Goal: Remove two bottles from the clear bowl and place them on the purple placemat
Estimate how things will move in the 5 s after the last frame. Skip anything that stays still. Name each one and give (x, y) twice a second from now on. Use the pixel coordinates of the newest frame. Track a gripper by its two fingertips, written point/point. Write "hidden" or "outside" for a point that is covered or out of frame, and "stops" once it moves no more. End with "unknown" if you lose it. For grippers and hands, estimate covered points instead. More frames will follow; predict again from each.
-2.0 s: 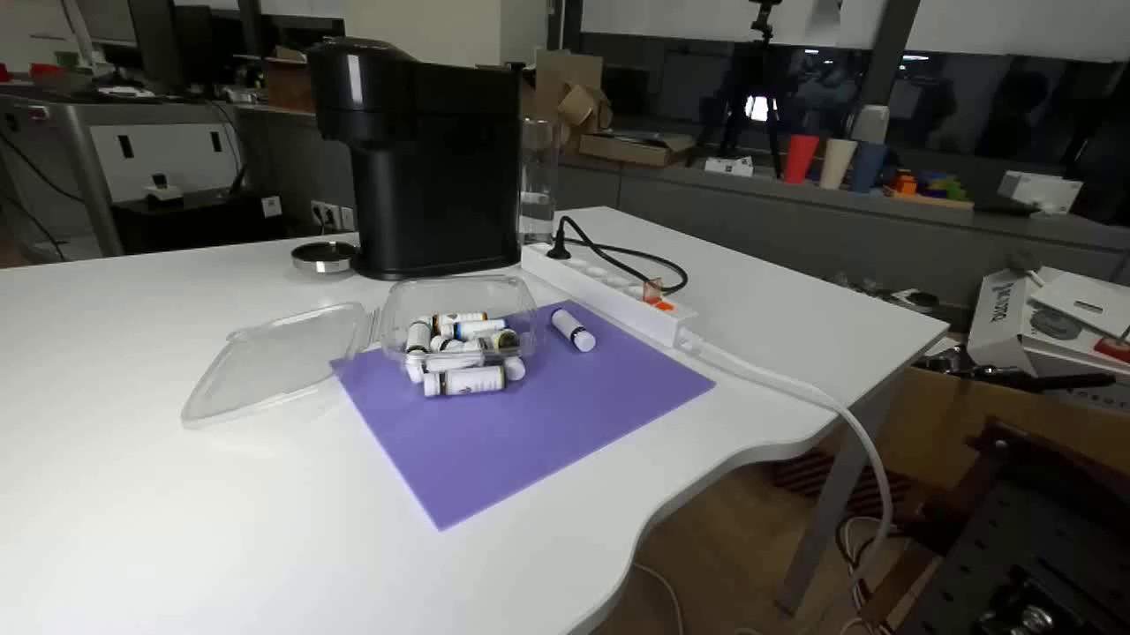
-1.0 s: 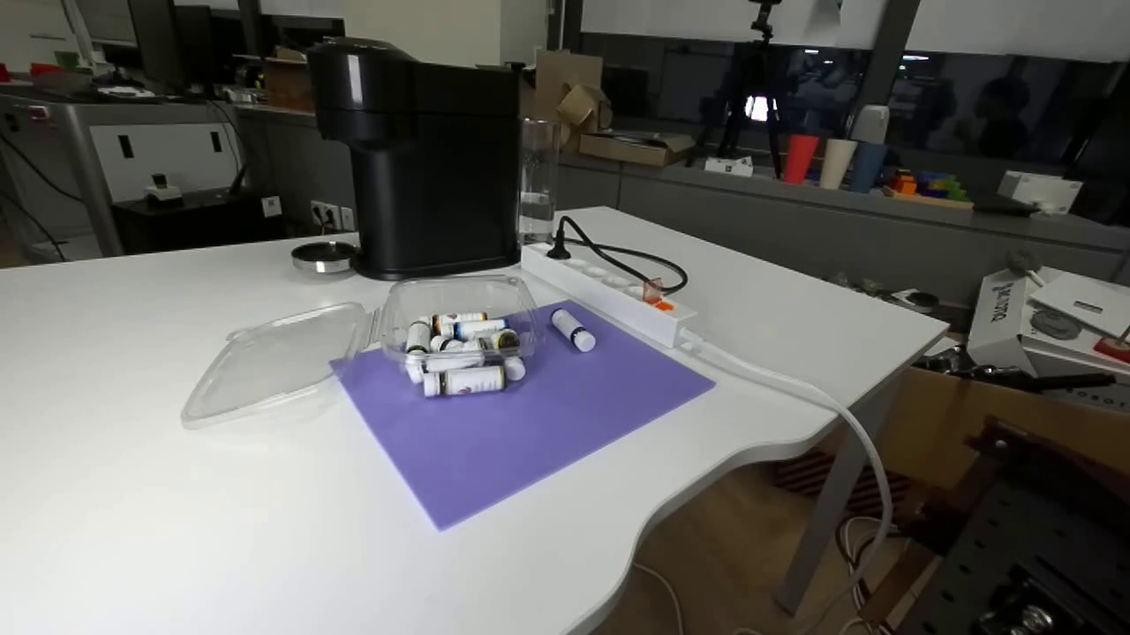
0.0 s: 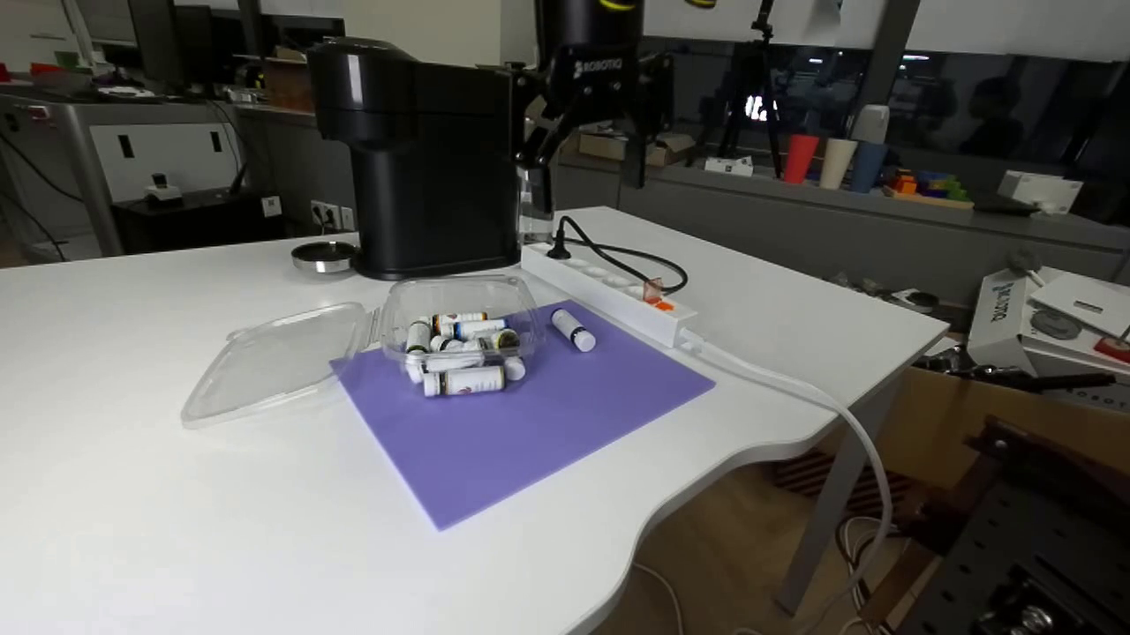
gripper: (628, 184)/(547, 207) (621, 199)/(542, 223) (586, 249)/(511, 280) (556, 256)/(486, 288) (533, 282)/(465, 314) (521, 298)/(454, 333) (516, 312)/(451, 348) (503, 328)/(456, 353) (501, 331)/(489, 337) (513, 326)/(494, 336) (538, 330)/(489, 356)

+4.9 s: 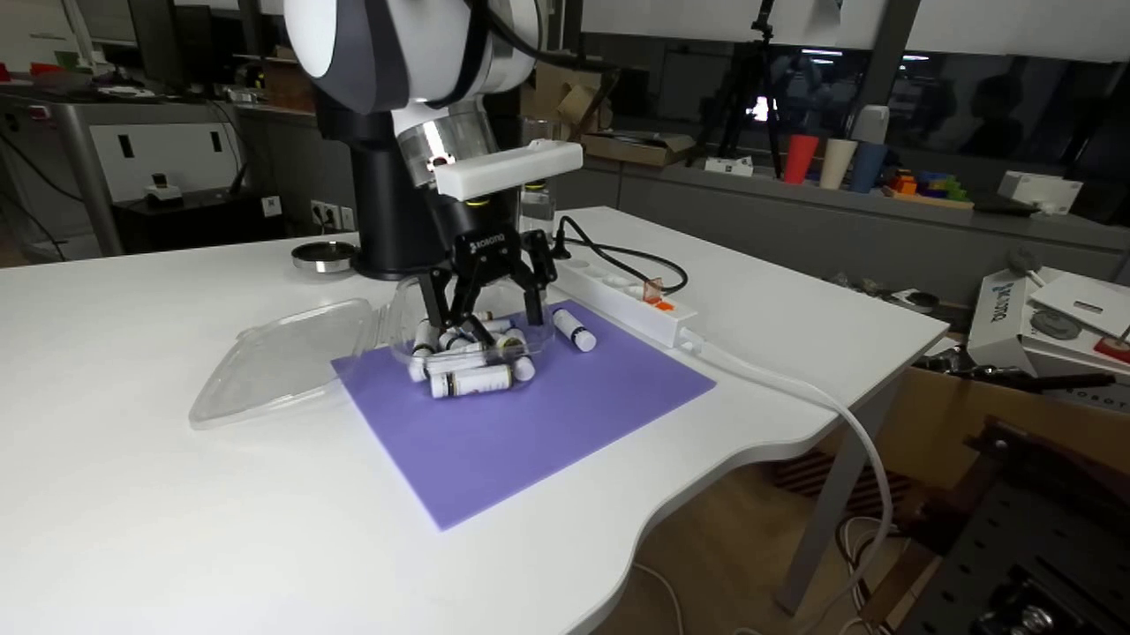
white bottle with yellow band and dark base: (507, 346) (512, 344) (505, 336) (498, 327) (484, 303) (478, 255) (522, 220) (610, 220) (655, 251) (659, 294) (644, 328)
gripper: (536, 328)/(490, 352) (543, 332)/(481, 366) (531, 344)/(489, 368) (512, 356)/(491, 368) (493, 333)/(474, 346) (478, 282)/(458, 293) (521, 245)/(500, 256) (607, 246)/(587, 256) (657, 275)/(637, 285) (659, 319)/(639, 330) (650, 338)/(632, 349)

